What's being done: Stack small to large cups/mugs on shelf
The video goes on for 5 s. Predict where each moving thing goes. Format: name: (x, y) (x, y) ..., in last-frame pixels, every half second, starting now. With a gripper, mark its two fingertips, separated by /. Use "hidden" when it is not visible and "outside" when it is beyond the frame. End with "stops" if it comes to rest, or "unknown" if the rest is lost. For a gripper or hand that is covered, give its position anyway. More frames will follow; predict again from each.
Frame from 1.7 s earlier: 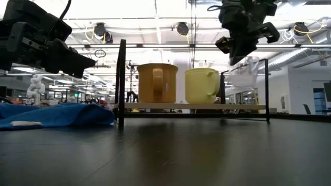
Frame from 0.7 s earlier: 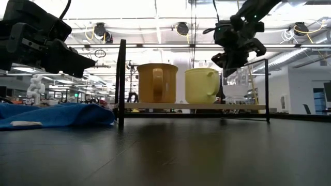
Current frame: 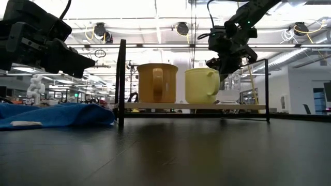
left gripper: (82, 76)/(95, 63) (82, 77)/(94, 63) (81, 77)/(94, 64) (81, 77)/(91, 63) (80, 76)/(87, 61) stops
right gripper: (220, 82)/(219, 81) (220, 81)/(218, 80) (220, 80)/(217, 79) (220, 78)/(217, 78) (219, 75)/(216, 74) (215, 65)/(213, 64) (227, 63)/(225, 61) (232, 70)/(229, 69) (232, 75)/(228, 74) (231, 81)/(226, 80) (234, 83)/(231, 81)

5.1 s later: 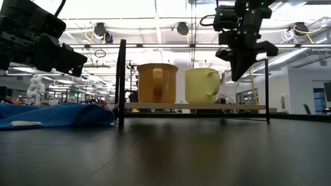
clear glass cup: (227, 86) (236, 82) (235, 84) (233, 86) (232, 88) stops
right gripper: (235, 82)/(232, 81) (245, 79)/(242, 78) (244, 82)/(241, 81) (243, 85)/(239, 84) (243, 84)/(238, 83) (241, 66)/(235, 65) (223, 40)/(221, 38) (223, 46)/(221, 43) (224, 56)/(222, 53) (224, 69)/(223, 66) (223, 75)/(221, 73)

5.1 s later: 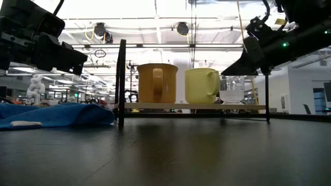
left gripper: (81, 73)/(87, 58) (80, 73)/(86, 57) (78, 71)/(82, 53) (78, 71)/(82, 53) (78, 71)/(82, 53) (77, 70)/(81, 52) (75, 70)/(79, 51) stops
right gripper: (222, 75)/(221, 73) (223, 84)/(222, 82) (224, 85)/(222, 83) (227, 86)/(225, 84) (230, 87)/(228, 85) (232, 88)/(230, 85) (234, 88)/(232, 85) (236, 88)/(235, 85) (235, 82)/(234, 79) (222, 51)/(221, 49) (225, 37)/(224, 35)

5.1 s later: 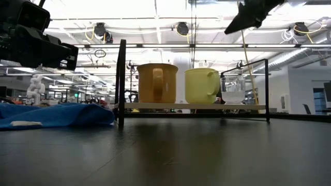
left gripper: (74, 69)/(78, 50) (75, 68)/(79, 49) (75, 68)/(79, 52) (76, 67)/(80, 54) (76, 67)/(80, 55) (76, 67)/(80, 55) (76, 67)/(80, 57) stops
right gripper: (226, 34)/(224, 32) (228, 54)/(226, 52) (226, 60)/(224, 58) (229, 67)/(224, 66) (231, 73)/(225, 72) (229, 81)/(222, 80) (229, 85)/(222, 84) (226, 86)/(222, 85) (224, 86)/(221, 85) (223, 85)/(221, 84) (222, 84)/(220, 83)

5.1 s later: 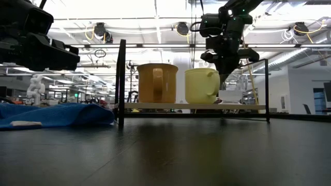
left gripper: (75, 69)/(80, 58) (74, 70)/(80, 59) (74, 70)/(80, 59) (74, 70)/(80, 59) (74, 70)/(80, 59) (75, 69)/(79, 56) (76, 66)/(79, 48) (74, 65)/(77, 46) stops
right gripper: (221, 84)/(220, 83) (220, 83)/(219, 82) (220, 83)/(219, 82) (218, 76)/(216, 75) (216, 70)/(213, 69) (207, 58)/(204, 56) (189, 37)/(186, 34) (167, 52)/(164, 49) (149, 53)/(146, 50) (142, 67)/(139, 64) (145, 77)/(143, 73)

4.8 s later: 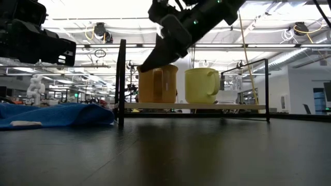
right gripper: (142, 72)/(139, 69) (150, 83)/(148, 80) (154, 85)/(152, 82) (169, 27)/(167, 24) (179, 38)/(177, 35) (173, 45)/(171, 43) (165, 62)/(163, 60) (157, 54)/(155, 53) (165, 69)/(160, 68) (168, 73)/(162, 72) (167, 73)/(164, 72)

